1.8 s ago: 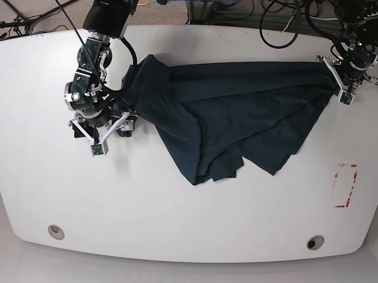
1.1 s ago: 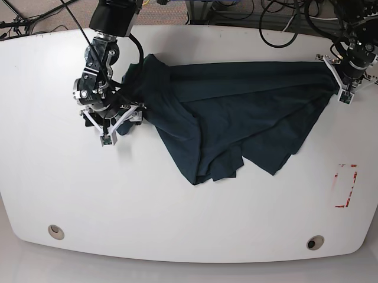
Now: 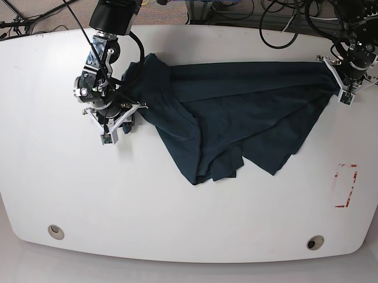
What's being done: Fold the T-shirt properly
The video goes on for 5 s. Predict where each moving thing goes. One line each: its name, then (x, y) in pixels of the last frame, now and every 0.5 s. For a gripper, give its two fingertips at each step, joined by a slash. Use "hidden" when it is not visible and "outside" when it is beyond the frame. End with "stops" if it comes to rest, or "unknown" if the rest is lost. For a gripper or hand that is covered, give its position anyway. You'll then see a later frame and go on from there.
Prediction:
dark blue T-shirt: (226, 112) (226, 112) (228, 112) (229, 113) (228, 121) (225, 136) (221, 146) (216, 150) (195, 155) (169, 159) (159, 160)
robot's left gripper: (340, 94)/(339, 93) (341, 96)/(340, 96) (349, 96)/(348, 96) (351, 96)/(351, 96) (356, 110)/(355, 110) (357, 135)/(357, 135) (354, 171)/(353, 171) (356, 197)/(356, 197) outside outside (377, 236)/(362, 236)
robot's right gripper: (132, 126)/(122, 126) (128, 122)/(126, 123) (124, 121)/(122, 121) (131, 130)/(129, 130) (117, 138)/(115, 139) (99, 162)/(97, 163) (98, 177)/(96, 177) (99, 188)/(97, 189) (83, 226)/(81, 226) (65, 250)/(62, 250) (76, 229)/(74, 230)

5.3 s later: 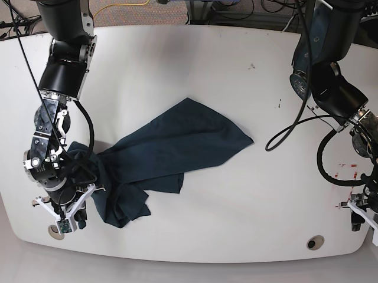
robot's left gripper: (373, 233)/(356, 233) (331, 221)/(309, 217) (285, 227)/(261, 217) (266, 193)/(245, 175) (235, 166)/(216, 144) (232, 168)/(209, 150) (211, 159)/(191, 140) (203, 160)/(184, 139) (201, 161)/(192, 152) (190, 150)/(190, 150) (192, 155)/(184, 148)
robot's right gripper: (83, 220)/(81, 220) (84, 220)/(82, 221) (86, 217)/(83, 218) (96, 213)/(70, 219) (100, 209)/(75, 217) (98, 203)/(73, 211) (97, 194)/(72, 202) (100, 192)/(76, 200) (101, 187)/(77, 195) (103, 181)/(79, 190) (112, 173)/(88, 181)

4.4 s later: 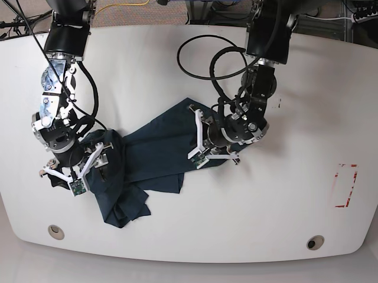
dark blue T-shirt: (163, 159) (163, 159) (163, 159) (163, 160) (165, 162) (170, 164) (174, 164) (178, 163) stops
robot's left gripper: (194, 151)/(194, 150) (190, 155)/(185, 150) (196, 156)/(190, 150) (191, 147)/(186, 142) (191, 154)/(177, 139) (226, 164)/(207, 151) (235, 174)/(220, 162) (246, 159)/(233, 146) (275, 161)/(265, 152) (304, 175)/(289, 164) (306, 162)/(291, 151)
robot's right gripper: (102, 183)/(78, 191) (112, 175)/(88, 183) (108, 167)/(85, 175) (109, 164)/(86, 172) (116, 159)/(93, 167) (115, 161)/(92, 168) (119, 158)/(96, 165) (116, 155)/(94, 163) (118, 155)/(95, 163) (131, 147)/(109, 156) (137, 150)/(115, 160)

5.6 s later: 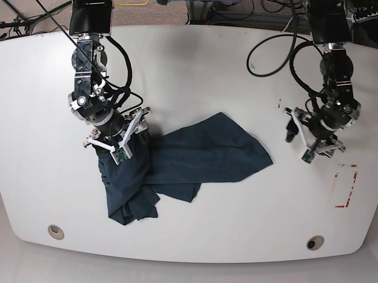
robot's left gripper: (303, 156)/(286, 145) (305, 158)/(288, 148) (300, 154)/(283, 144) (299, 153)/(282, 143) (293, 155)/(276, 144) (292, 157)/(275, 147) (299, 169)/(282, 159) (294, 163)/(277, 153) (290, 162)/(273, 153) (292, 164)/(275, 154) (290, 152)/(273, 143)
robot's right gripper: (145, 145)/(124, 154) (155, 141)/(133, 151) (156, 138)/(134, 147) (153, 133)/(133, 142) (152, 137)/(138, 142) (155, 137)/(135, 145) (153, 140)/(139, 146) (154, 141)/(136, 149) (153, 139)/(136, 147) (153, 142)/(134, 149) (155, 139)/(131, 148)

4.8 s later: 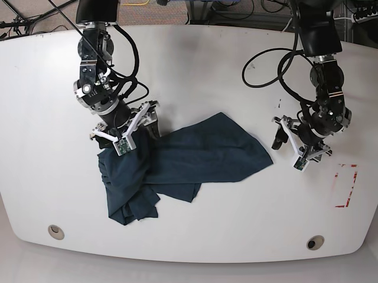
robot's left gripper: (291, 163)/(274, 153) (288, 133)/(272, 124) (296, 141)/(279, 132) (299, 149)/(281, 140) (298, 150)/(281, 141) (298, 151)/(281, 141) (299, 160)/(282, 151) (298, 162)/(274, 153) (280, 169)/(257, 163) (263, 171)/(241, 166) (250, 163)/(250, 163)
robot's right gripper: (155, 140)/(130, 150) (157, 134)/(137, 142) (155, 136)/(135, 143) (156, 140)/(129, 150) (141, 136)/(115, 145) (136, 132)/(111, 140) (127, 133)/(122, 135) (128, 132)/(127, 133) (128, 135)/(127, 135) stops

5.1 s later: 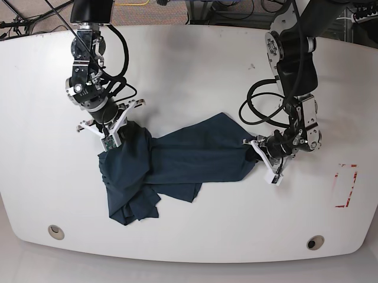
dark blue T-shirt: (177, 163) (185, 167) (201, 179) (218, 200) (242, 230) (253, 254) (254, 251) (230, 204) (216, 167) (216, 156) (222, 139)
robot's left gripper: (250, 163)/(249, 163) (260, 171)/(260, 170) (293, 195)/(292, 194) (337, 223)/(336, 223) (373, 258)/(373, 258) outside outside (371, 236)/(370, 236) (351, 166)/(350, 165) (342, 128)/(342, 127) (353, 107)/(352, 107)
robot's right gripper: (127, 138)/(126, 139) (128, 156)/(128, 156) (104, 195)/(103, 195) (89, 233)/(89, 233) (74, 269)/(73, 269) outside outside (72, 223)/(72, 223) (84, 167)/(83, 167) (90, 138)/(89, 138) (95, 122)/(94, 121)

